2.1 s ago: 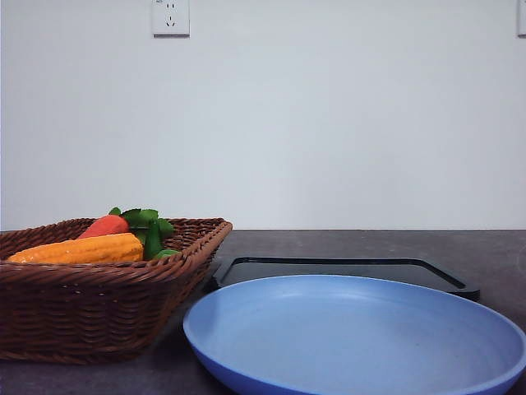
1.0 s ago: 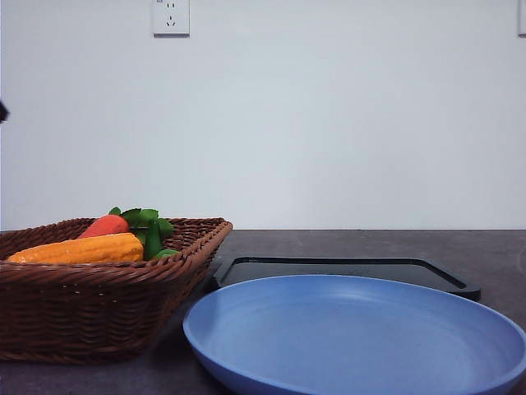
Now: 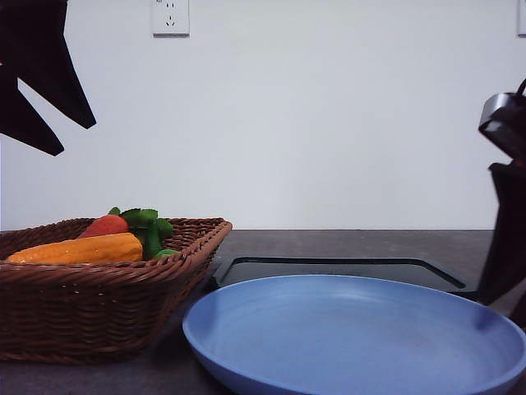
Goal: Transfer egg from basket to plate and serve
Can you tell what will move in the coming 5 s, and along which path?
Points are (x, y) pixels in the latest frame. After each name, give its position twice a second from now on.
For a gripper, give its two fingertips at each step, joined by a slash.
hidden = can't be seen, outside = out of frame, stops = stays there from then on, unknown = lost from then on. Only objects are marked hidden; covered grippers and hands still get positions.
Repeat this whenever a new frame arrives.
blue plate: (355, 339) (357, 339) (383, 284) (410, 230) (432, 190) (433, 190) (433, 200) (420, 228) (415, 253) (419, 274) (409, 277)
brown egg: hidden hidden hidden hidden hidden hidden (145, 177) (243, 109) (322, 114) (347, 198) (363, 250)
left gripper: (91, 125)/(59, 152) (93, 124)/(62, 151) (101, 165)/(74, 183) (103, 216)/(82, 225) (86, 288)/(68, 292) (81, 290)/(66, 292) (135, 222)/(115, 219) (269, 94)/(233, 108) (349, 80)/(304, 100) (373, 149)/(329, 155) (367, 138)/(326, 143)
right gripper: (481, 303)/(505, 328) (465, 339)/(477, 359) (493, 274)/(503, 295) (516, 221)/(524, 244) outside outside outside outside outside outside outside

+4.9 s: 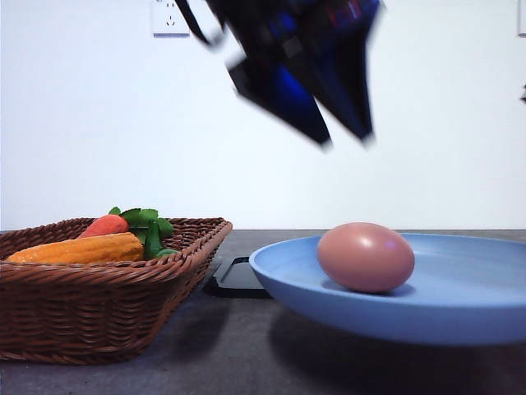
blue plate: (421, 289) (362, 230) (344, 260) (351, 263) stops
brown egg: (366, 258) (353, 221) (352, 256) (355, 260) (358, 261) (355, 261) (352, 261) (359, 261) (352, 261) (358, 261) (357, 261)
left gripper: (367, 138)/(326, 143) outside outside outside outside outside (17, 93)/(12, 100) outside outside outside outside
right gripper: outside (435, 226)/(445, 233) (413, 256)/(424, 259) (413, 244)/(438, 256) (452, 144)/(468, 153) (455, 127)/(466, 135) (452, 126)/(457, 133) (463, 151)/(467, 160) (461, 150)/(465, 158) stops

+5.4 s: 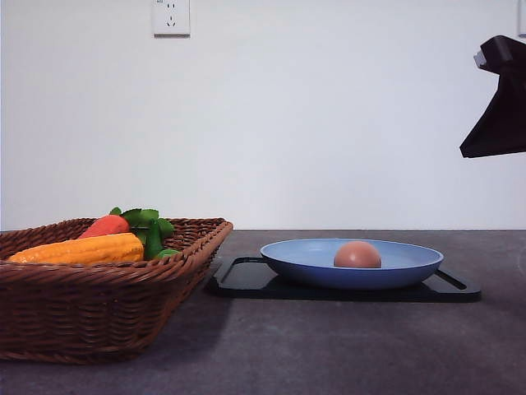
right gripper: (460, 148)/(464, 156) (473, 140)/(477, 147) outside outside outside outside outside outside outside outside outside

